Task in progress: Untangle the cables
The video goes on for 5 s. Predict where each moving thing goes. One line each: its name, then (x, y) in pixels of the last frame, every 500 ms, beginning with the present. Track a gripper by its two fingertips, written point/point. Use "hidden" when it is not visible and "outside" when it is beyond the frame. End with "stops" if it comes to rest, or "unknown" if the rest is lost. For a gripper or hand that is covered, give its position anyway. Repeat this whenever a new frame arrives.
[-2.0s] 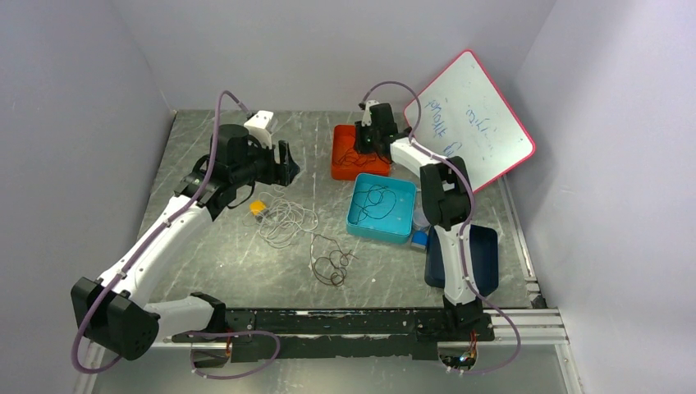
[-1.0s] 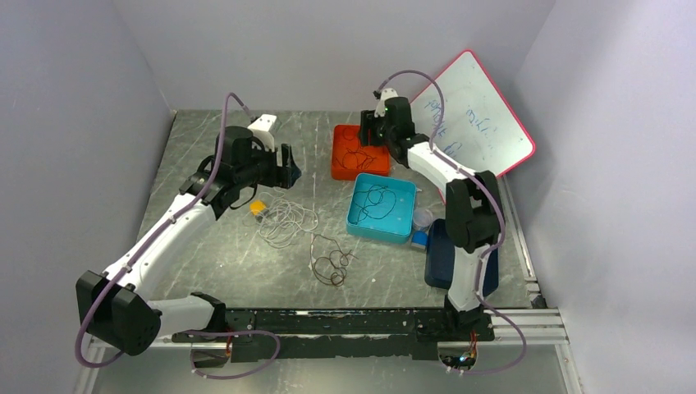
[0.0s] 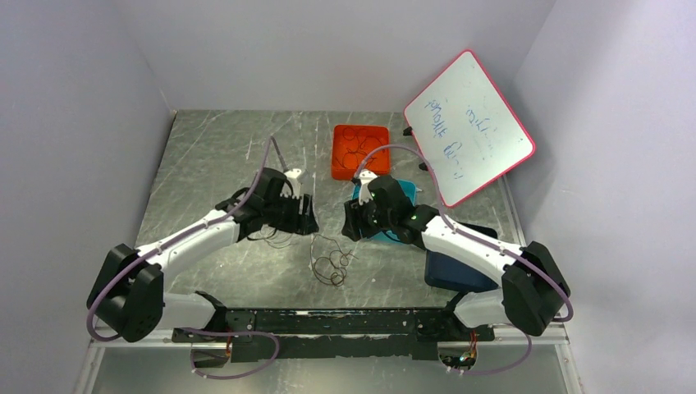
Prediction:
thin brown cable: (332, 264) (332, 264) (332, 264) (332, 264) (331, 258) (331, 228) (322, 207) (315, 177) (314, 162) stops
robot's left gripper: (303, 225)/(318, 228) (312, 246)/(325, 249) (308, 243)/(320, 246) (316, 242)/(320, 243) (319, 227)/(319, 227) (323, 197)/(323, 198) (325, 166)/(325, 166) (313, 132)/(313, 132) (310, 114)/(311, 115) (316, 117)/(316, 117) (316, 117)/(316, 117)
robot's right gripper: (342, 231)/(355, 225) (344, 227)/(358, 221) (344, 225)/(357, 220) (343, 226)/(356, 221) (339, 222)/(354, 217) (327, 202)/(343, 195) (325, 198)/(336, 193) (332, 189)/(347, 178) (332, 182)/(351, 168) (328, 181)/(344, 175) (330, 180)/(339, 179)

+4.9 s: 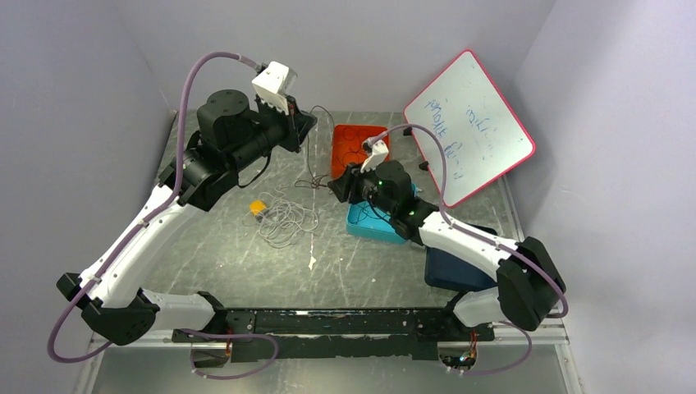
thin brown cable: (315, 167) (314, 151) (307, 138) (299, 135) (299, 131) (303, 139) (304, 141) (306, 141) (317, 141) (326, 136) (363, 137)
robot's left gripper: (316, 117)/(316, 117) (299, 112)/(299, 112) (229, 83)/(230, 83) (171, 79)/(171, 79) (143, 86)/(144, 86) (125, 89)/(126, 88) (114, 89)/(114, 89) (113, 88)/(113, 88) (139, 82)/(140, 82) (205, 77)/(205, 77) (298, 94)/(298, 94)
robot's right gripper: (329, 182)/(339, 180) (350, 168)/(350, 168) (402, 156)/(402, 156) (424, 159)/(424, 159) (436, 165)/(436, 165) (446, 174)/(446, 174) (451, 179)/(451, 179) (455, 178)/(455, 178) (469, 175)/(469, 175) (457, 144)/(457, 144) (445, 123)/(445, 123)

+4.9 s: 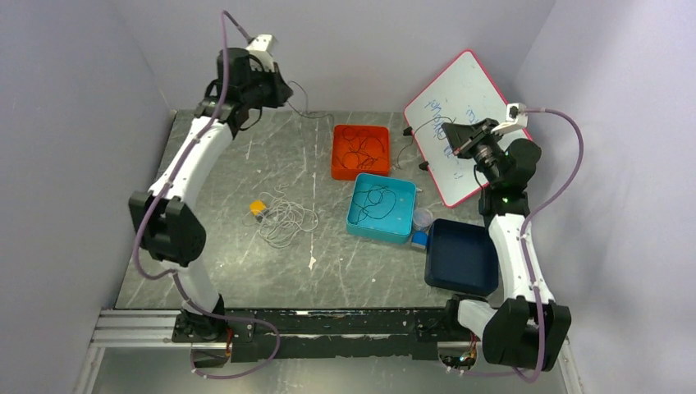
thin brown cable: (362, 137) (372, 136) (362, 137) (360, 146) (359, 151) stops
robot's left gripper: (293, 92)/(293, 92) (337, 94)/(337, 94) (341, 110)/(341, 110) (334, 113)/(335, 113) (330, 126)/(331, 126) (328, 130)/(328, 130) (331, 114)/(331, 114) (348, 123)/(349, 123) (345, 131)/(355, 134) (328, 114)/(346, 119) (302, 142)/(321, 147)
robot's right gripper: (445, 124)/(445, 124) (440, 111)/(440, 111) (392, 90)/(392, 90) (368, 115)/(368, 115) (356, 131)/(356, 131) (356, 132)/(365, 132) (368, 131)/(383, 131) (383, 156)/(399, 158) (388, 162)/(404, 163) (382, 157)/(395, 158) (373, 144)/(379, 145)

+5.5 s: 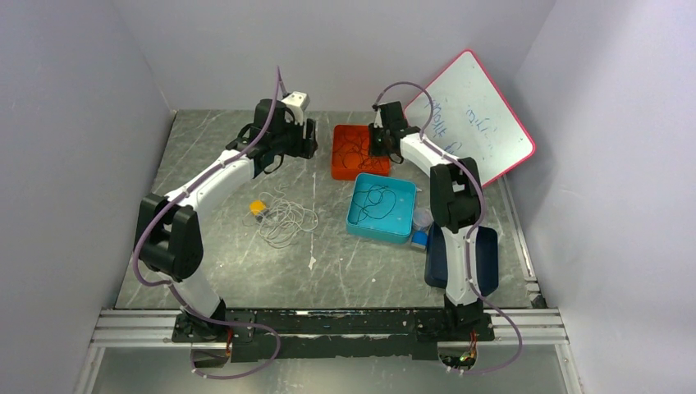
robot's left gripper: (299, 141)/(318, 146) (297, 140)/(316, 146) (290, 139)/(310, 143) (279, 143)/(301, 146) (269, 182)/(291, 181) (245, 185)/(266, 183) (255, 187)/(270, 186) (259, 192)/(270, 192) (256, 188)/(271, 188) (253, 194)/(269, 195) (255, 199)/(268, 200)
robot's right gripper: (369, 154)/(372, 154) (362, 148)/(362, 148) (365, 150)/(374, 149) (374, 141)/(387, 140) (361, 180)/(373, 178) (358, 189)/(370, 187) stops

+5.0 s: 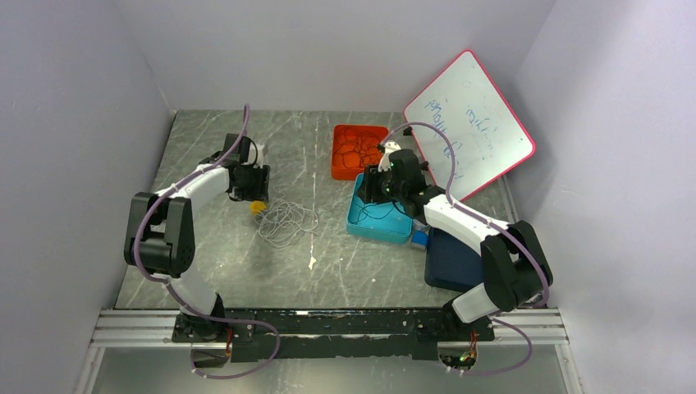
short white cable: (285, 221) (285, 221) (285, 221) (285, 221) (285, 221) (285, 221) (285, 221) (283, 217) (279, 203) (272, 170) (262, 132)
robot's left gripper: (255, 199)/(268, 200) (261, 193)/(264, 194) (256, 196)/(270, 197) (258, 194)/(270, 195) (265, 185)/(277, 188) (274, 198)/(284, 202) (276, 201)/(284, 204) (281, 194)/(281, 194) (273, 158)/(274, 158) (265, 122)/(265, 122) (248, 79)/(248, 79)
robot's right gripper: (356, 193)/(369, 191) (357, 193)/(369, 191) (357, 195)/(369, 193) (357, 196)/(369, 194) (357, 196)/(369, 194) (357, 196)/(369, 194) (357, 197)/(369, 194) (357, 196)/(369, 194) (351, 186)/(363, 184) (319, 174)/(331, 167) (286, 178)/(298, 163)

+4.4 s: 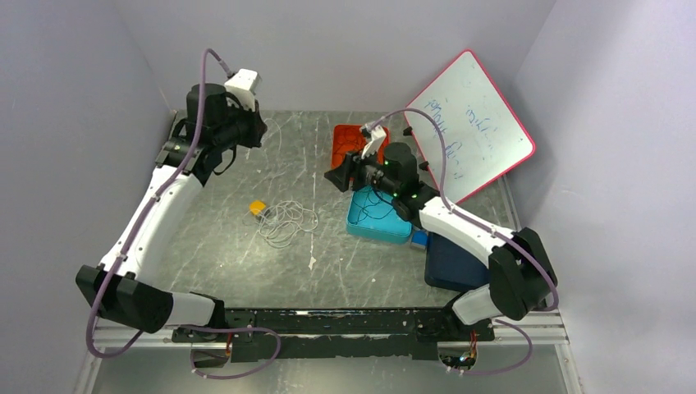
short white cable: (274, 177) (264, 138) (254, 115) (246, 94) (239, 79) (233, 78) (253, 86) (270, 112) (280, 117) (289, 122) (302, 121)
long white cable bundle: (286, 222) (286, 216) (285, 201) (284, 193) (284, 199) (287, 205) stops
robot's left gripper: (267, 127)/(267, 127) (251, 87)/(252, 87) (240, 56)/(240, 56) (232, 44)/(232, 44) (218, 25)/(218, 25) (217, 29)/(218, 29) (239, 47)/(239, 48) (264, 73)/(265, 73) (275, 83)/(275, 83) (279, 90)/(280, 90) (284, 103)/(296, 111)
robot's right gripper: (325, 174)/(337, 168) (291, 179)/(303, 163) (270, 169)/(280, 155) (260, 159)/(266, 152) (274, 204)/(279, 198) (279, 193)/(288, 181) (300, 179)/(313, 162) (301, 124)/(321, 106) (286, 111)/(305, 99) (296, 102)/(298, 101) (331, 101)/(331, 101)

